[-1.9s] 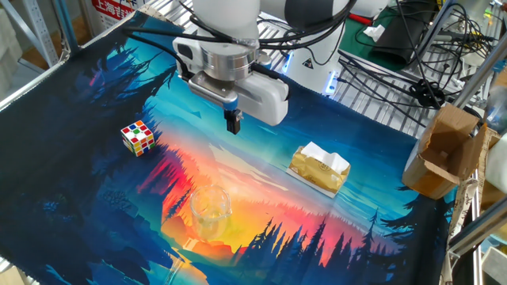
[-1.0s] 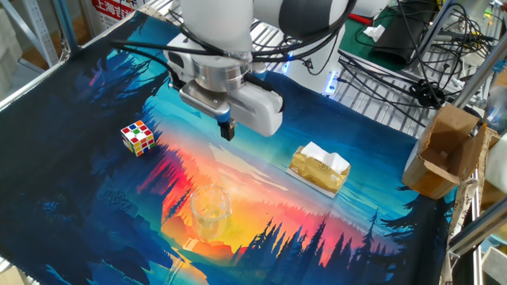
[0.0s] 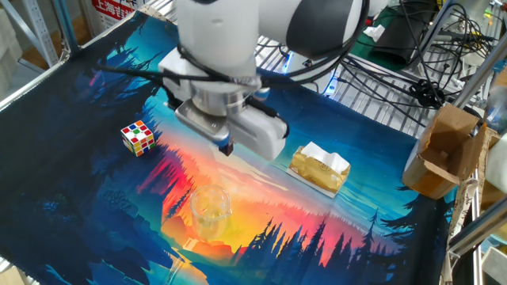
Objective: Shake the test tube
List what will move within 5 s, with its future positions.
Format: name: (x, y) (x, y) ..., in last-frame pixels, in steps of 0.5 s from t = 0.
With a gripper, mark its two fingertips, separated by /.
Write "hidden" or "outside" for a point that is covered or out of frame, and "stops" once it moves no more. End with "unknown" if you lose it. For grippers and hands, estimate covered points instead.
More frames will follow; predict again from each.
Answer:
gripper: (227, 151)/(227, 151) (220, 159)/(220, 159) (217, 165)/(217, 165) (219, 166)/(219, 166) (219, 166)/(219, 166) (219, 165)/(219, 165) (210, 179)/(210, 179) (204, 194)/(204, 194) (204, 200)/(204, 200) (204, 205)/(204, 205) (201, 211)/(201, 211)

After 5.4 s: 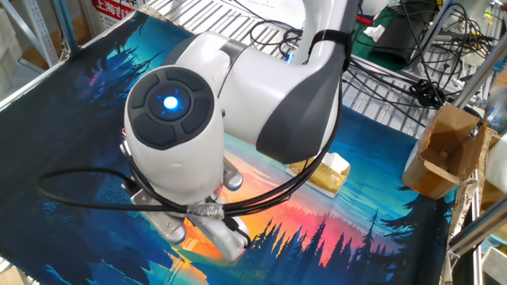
gripper: (196, 219)/(196, 219) (195, 223)/(195, 223) (195, 225)/(195, 225) (195, 225)/(195, 225) (195, 225)/(195, 225) (195, 225)/(195, 225) (195, 225)/(195, 225) (195, 225)/(195, 225) (183, 206)/(212, 241) (186, 203)/(213, 239) (186, 203)/(212, 239)

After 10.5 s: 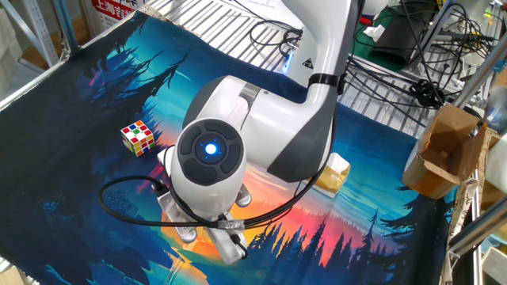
clear test tube: hidden hidden hidden hidden hidden hidden hidden (197, 168) (195, 180) (212, 180) (207, 171)
gripper: (193, 201)/(215, 237) (193, 201)/(215, 237) (203, 217)/(205, 220) (204, 213)/(206, 216) (205, 195)/(207, 198) (201, 172)/(203, 175) (195, 157)/(198, 160) (184, 159)/(187, 162) (185, 165)/(187, 167) (196, 163)/(198, 166) (191, 158)/(194, 160)

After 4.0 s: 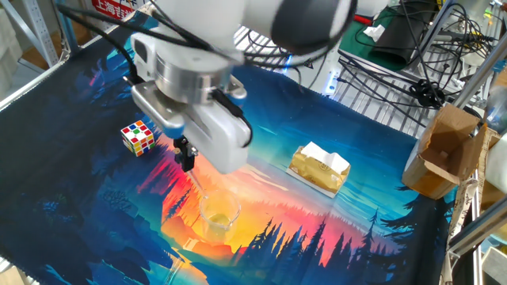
clear test tube: (195, 180) (212, 180) (207, 171) (193, 164) (197, 168) (216, 175) (217, 171) (210, 168) (215, 176) (223, 184) (221, 193)
gripper: (185, 165)/(187, 167) (196, 163)/(198, 166) (191, 158)/(194, 160) (175, 155)/(178, 158) (184, 159)/(188, 161) (214, 165)/(216, 168) (208, 161)/(211, 164) (199, 160)/(202, 164) (204, 165)/(206, 168) (211, 172)/(213, 175) (204, 181)/(207, 184)

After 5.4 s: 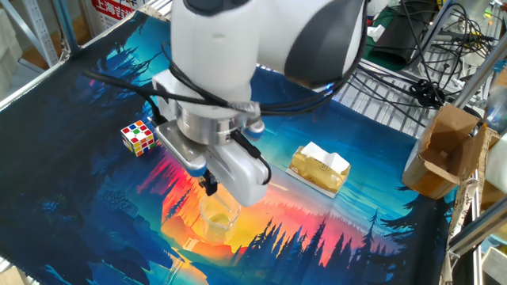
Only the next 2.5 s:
clear test tube: (219, 200) (220, 207) stops
gripper: (208, 189)/(211, 192) (209, 195)/(211, 197) (206, 200)/(209, 203) (210, 200)/(212, 202) stops

